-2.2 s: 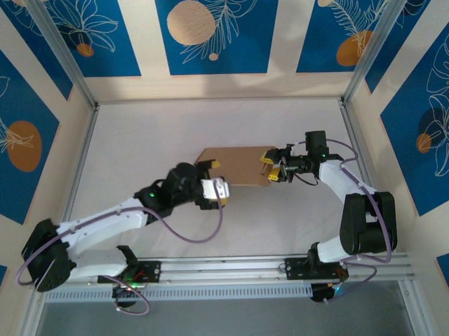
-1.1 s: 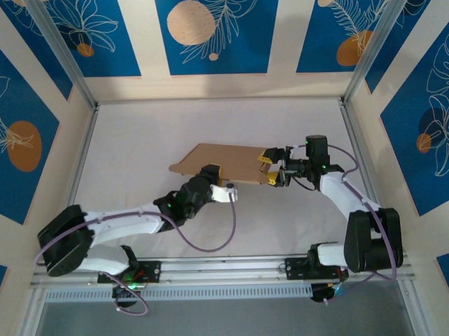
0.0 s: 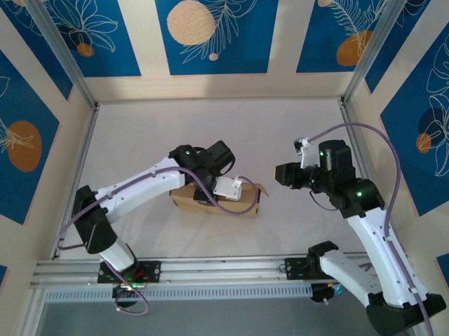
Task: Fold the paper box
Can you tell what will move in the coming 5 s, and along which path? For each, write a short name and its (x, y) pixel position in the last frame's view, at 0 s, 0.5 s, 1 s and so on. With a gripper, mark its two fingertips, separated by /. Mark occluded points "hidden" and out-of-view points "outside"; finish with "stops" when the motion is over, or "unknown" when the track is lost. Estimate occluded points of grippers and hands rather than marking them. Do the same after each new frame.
robot's left gripper: (215, 187)/(213, 200) (219, 188)/(217, 200) (219, 188)/(216, 200) (221, 181)/(218, 204) (198, 157)/(205, 177) (168, 187)/(177, 196) (168, 196)/(175, 202) (171, 200)/(175, 203) (175, 199)/(177, 199) (177, 197)/(177, 197) (179, 196)/(179, 196)
robot's right gripper: (275, 170)/(282, 169) (267, 196)/(273, 188) (266, 191)/(266, 190) (264, 188)/(265, 188) stops

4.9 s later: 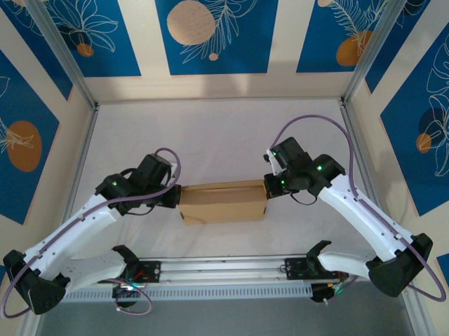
robot's right gripper: (268, 187)/(268, 187) (268, 189)/(269, 189) (268, 190)/(269, 190) (268, 191)/(269, 191) (268, 191)/(268, 190) (270, 190)/(271, 190) (268, 191)/(268, 190) (265, 190)/(265, 190) (263, 189)/(264, 189) (263, 187)/(265, 187) (256, 192)/(271, 186)

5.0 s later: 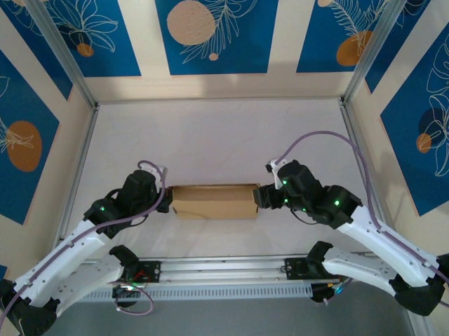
robot's left gripper: (171, 193)/(171, 193) (172, 193)/(172, 193) (171, 194)/(173, 194) (166, 200)/(174, 201) (171, 195)/(182, 197) (168, 187)/(179, 187) (173, 191)/(179, 190) (174, 192)/(176, 192) stops
robot's right gripper: (256, 192)/(271, 186) (252, 183)/(267, 183) (252, 190)/(262, 189) (253, 190)/(262, 190) (253, 190)/(262, 190) (253, 191)/(262, 190) (254, 193)/(262, 192) (254, 194)/(264, 193) (261, 187)/(273, 188) (260, 187)/(263, 187) (259, 187)/(261, 187)

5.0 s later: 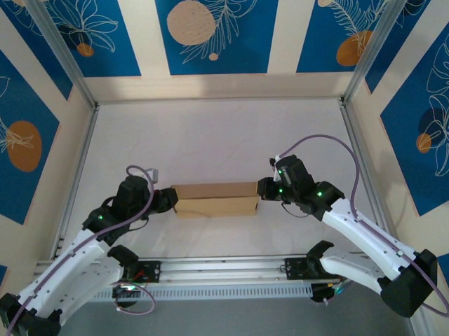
brown cardboard box: (215, 200) (216, 199) (216, 198) (217, 196) (217, 194) (217, 196) (220, 196) (230, 192) (239, 189) (239, 189) (233, 188)
robot's left gripper: (166, 196)/(176, 194) (173, 195)/(174, 194) (175, 192)/(175, 192) (175, 191)/(175, 191) (177, 188)/(177, 188) (164, 197)/(175, 193) (170, 204)/(175, 201) (167, 226)/(173, 221) (185, 176)/(199, 173) (202, 169)/(213, 167) (194, 184)/(205, 183)
robot's right gripper: (259, 187)/(261, 187) (259, 187)/(261, 187) (258, 188)/(267, 188) (252, 193)/(262, 194) (254, 190)/(260, 191) (255, 191)/(261, 191) (255, 201)/(262, 201) (264, 215)/(275, 214) (271, 196)/(284, 203) (270, 194)/(281, 203) (263, 185)/(274, 192)

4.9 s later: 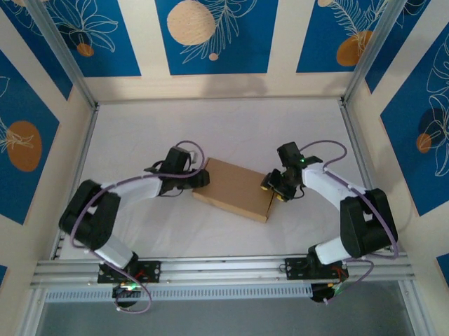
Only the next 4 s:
brown cardboard box: (236, 190) (228, 186) stops
robot's left gripper: (199, 180)/(209, 179) (188, 190)/(199, 188) (169, 161)/(193, 161) (143, 165)/(168, 170) (134, 161)/(158, 163) (136, 157)/(160, 159) stops
robot's right gripper: (265, 188)/(276, 196) (256, 174)/(267, 180) (254, 151)/(277, 155) (259, 145)/(283, 138) (291, 168)/(314, 170) (281, 153)/(303, 151) stops

